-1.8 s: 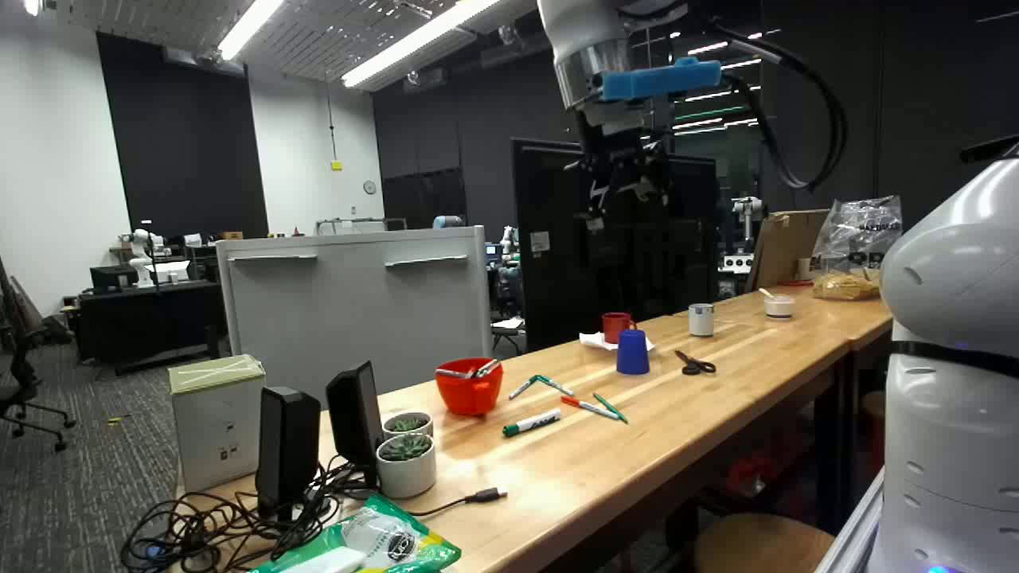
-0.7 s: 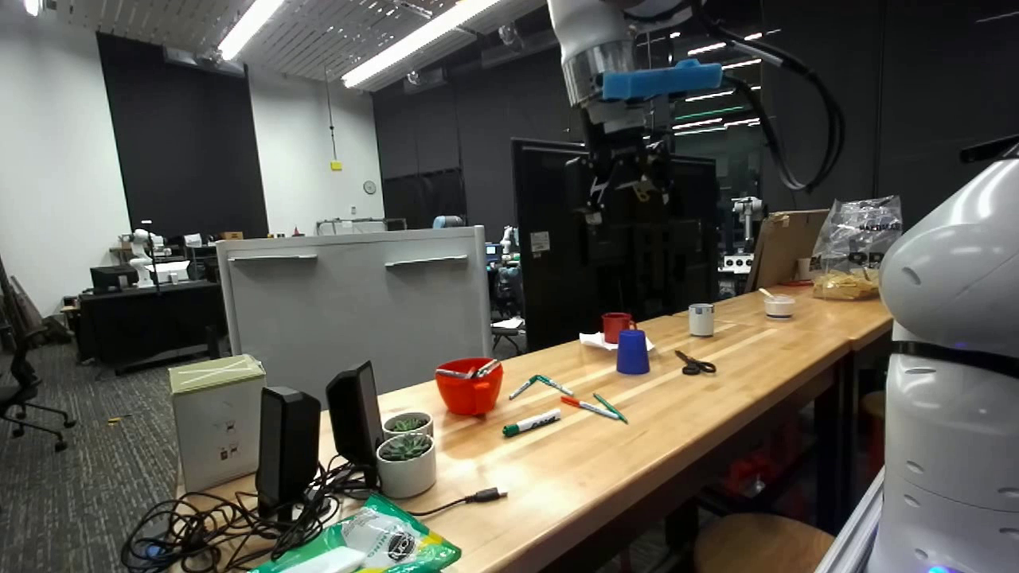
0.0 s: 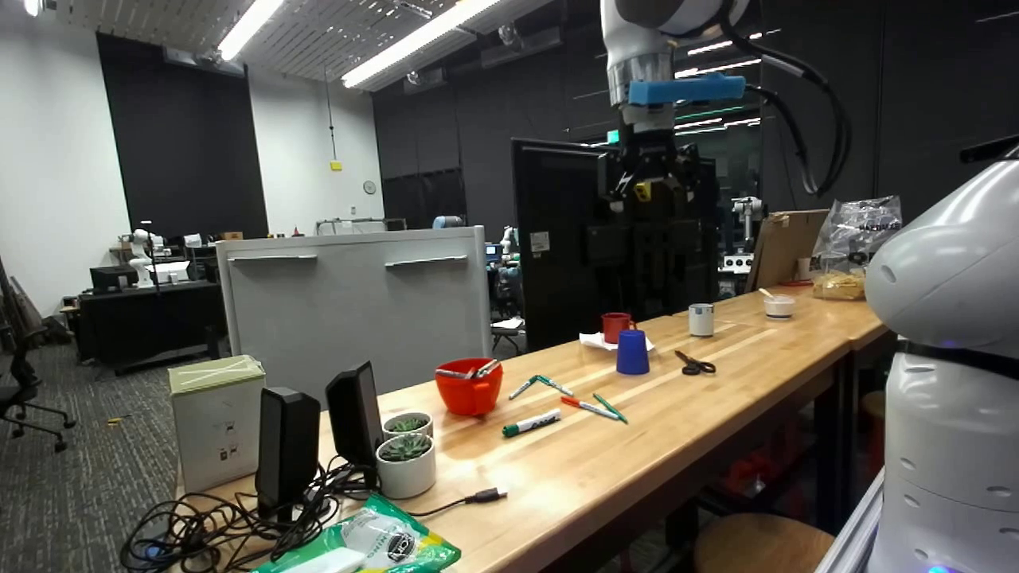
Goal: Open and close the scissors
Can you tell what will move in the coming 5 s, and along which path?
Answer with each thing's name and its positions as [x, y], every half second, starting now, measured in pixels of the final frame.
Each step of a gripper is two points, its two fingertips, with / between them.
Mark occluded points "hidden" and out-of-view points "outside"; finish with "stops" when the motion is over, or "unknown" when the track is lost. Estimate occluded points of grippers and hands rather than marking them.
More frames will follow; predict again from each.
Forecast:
gripper: [679, 225]/[626, 233] [694, 221]/[647, 227] [723, 224]/[676, 225] [723, 224]/[677, 225] [723, 231]/[678, 231] [725, 246]/[682, 248] [721, 256]/[682, 261] [721, 276]/[683, 281] [730, 290]/[692, 297] [736, 297]/[698, 304] [735, 301]/[697, 308]

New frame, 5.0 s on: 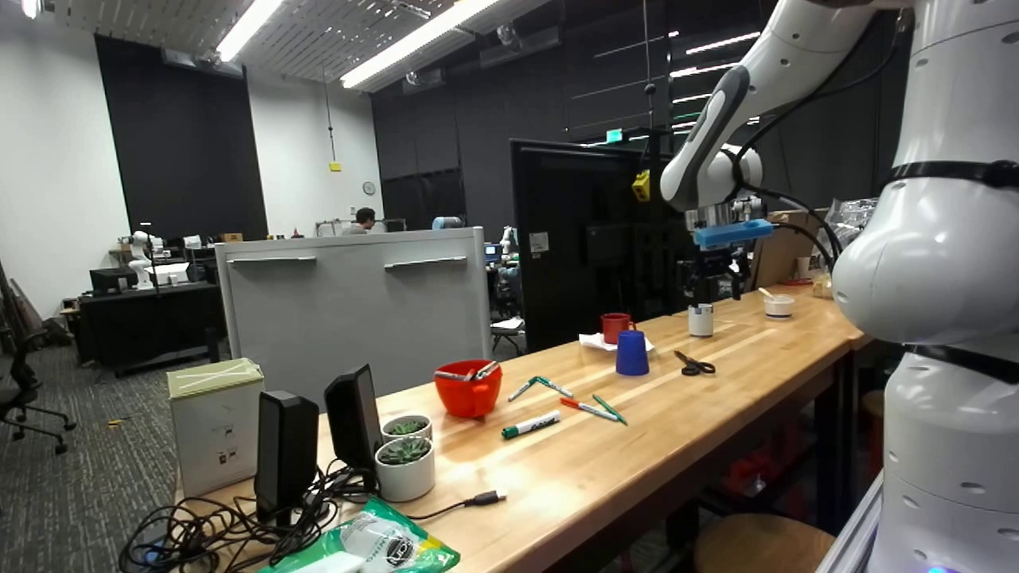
gripper: [735, 301]/[697, 308] [736, 323]/[698, 331] [732, 334]/[694, 341] [727, 341]/[689, 347] [726, 348]/[689, 354] [715, 356]/[695, 360] [712, 360]/[690, 364] [705, 364]/[685, 368] stops

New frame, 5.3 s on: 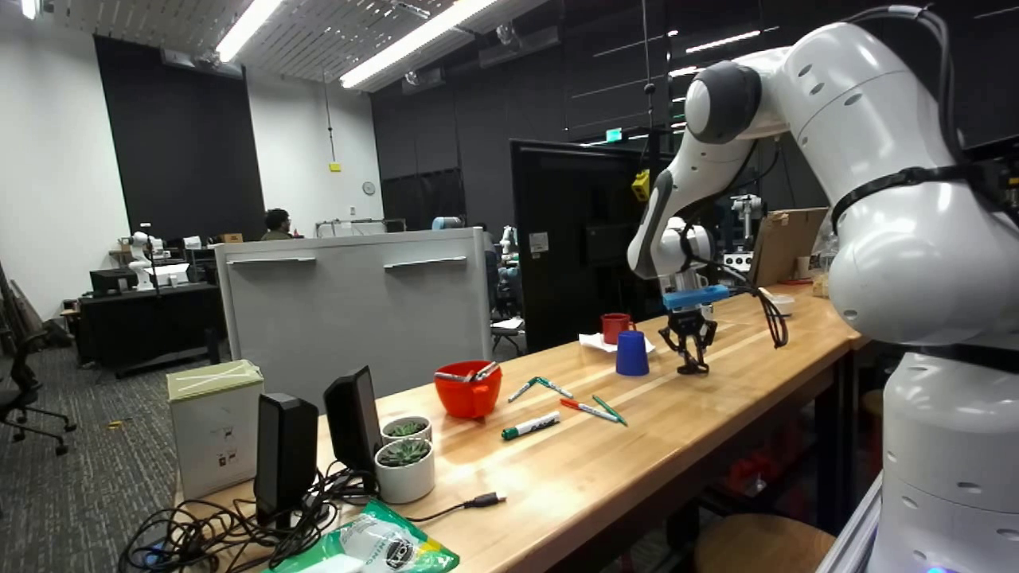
gripper: [701, 366]/[689, 368] [703, 365]/[689, 368] [711, 363]/[684, 368] [716, 366]/[679, 372] [716, 365]/[679, 372] [705, 367]/[683, 370] [706, 366]/[686, 370] [710, 366]/[688, 369] [722, 363]/[686, 369] [727, 357]/[692, 365] [727, 347]/[692, 355]

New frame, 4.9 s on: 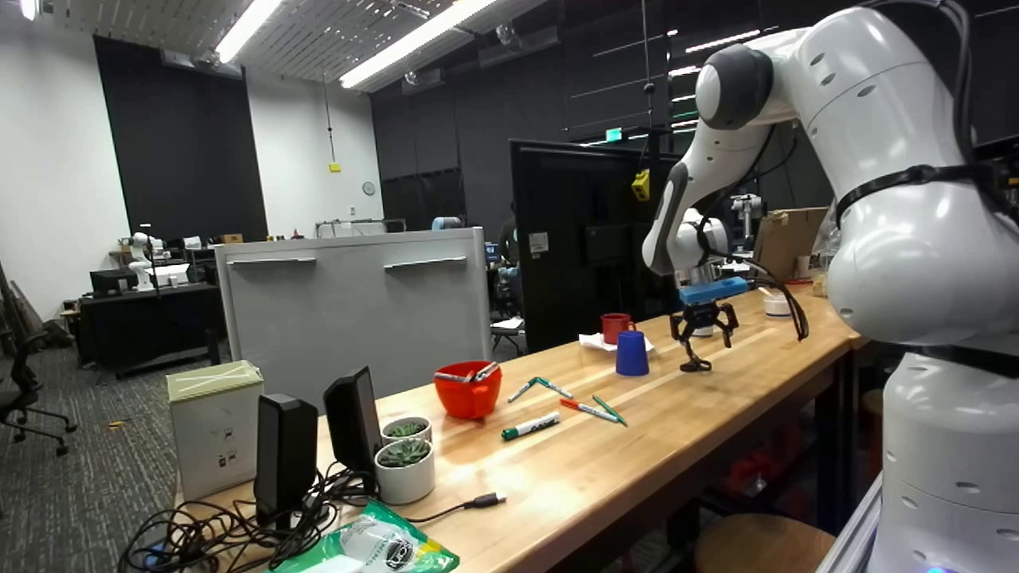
gripper: [727, 348]/[692, 356] [722, 349]/[688, 354] [709, 356]/[695, 358] [709, 358]/[692, 360] [710, 362]/[693, 364] [709, 365]/[693, 367] [706, 365]/[689, 366] [700, 368]/[684, 368] [700, 368]/[683, 368] [708, 367]/[677, 369] [709, 367]/[674, 369]

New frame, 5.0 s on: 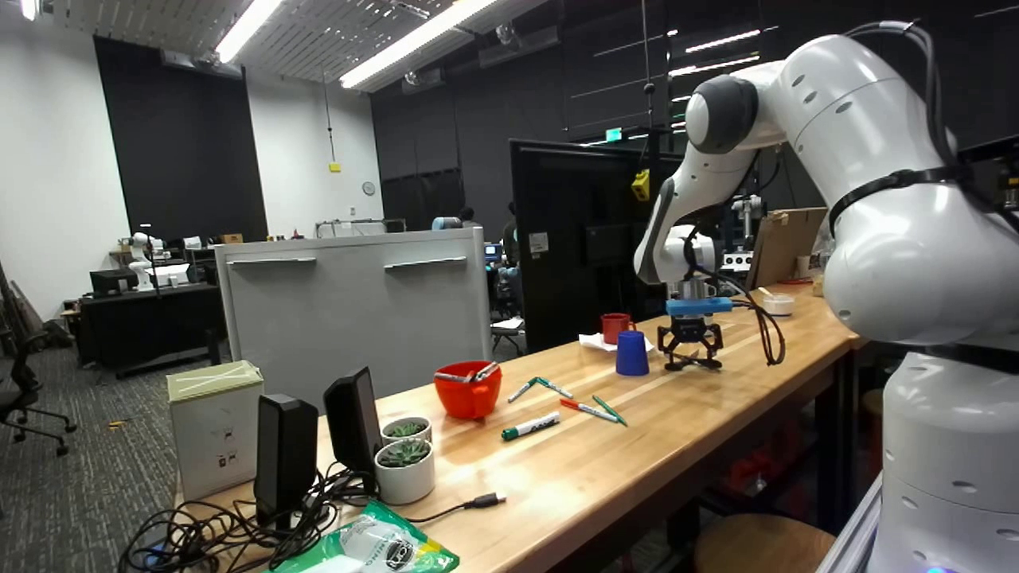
gripper: [709, 367]/[674, 369] [694, 367]/[675, 368] [687, 367]/[676, 368] [701, 367]/[672, 368] [702, 367]/[669, 368] [684, 367]/[671, 367] [687, 367]/[672, 367] [701, 366]/[669, 367] [696, 366]/[668, 367] [679, 367]/[669, 367] [681, 367]/[670, 367]

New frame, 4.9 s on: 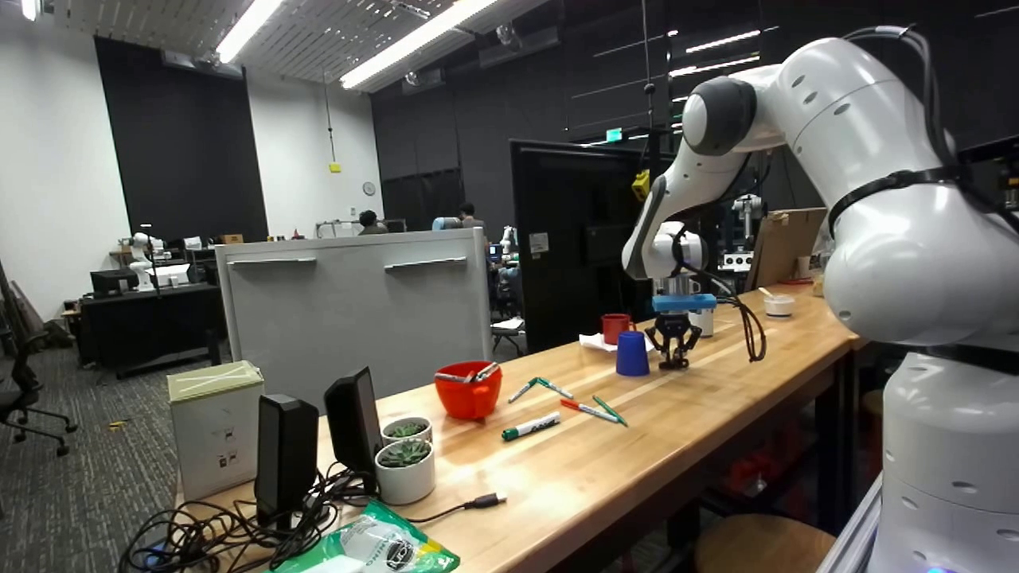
gripper: [680, 367]/[670, 367] [681, 367]/[672, 367] [684, 366]/[672, 367] [683, 366]/[673, 367] [688, 366]/[674, 367] [688, 366]/[676, 366] [692, 362]/[675, 363] [690, 356]/[675, 357] [692, 349]/[677, 349] [703, 333]/[688, 335] [711, 319]/[683, 324]

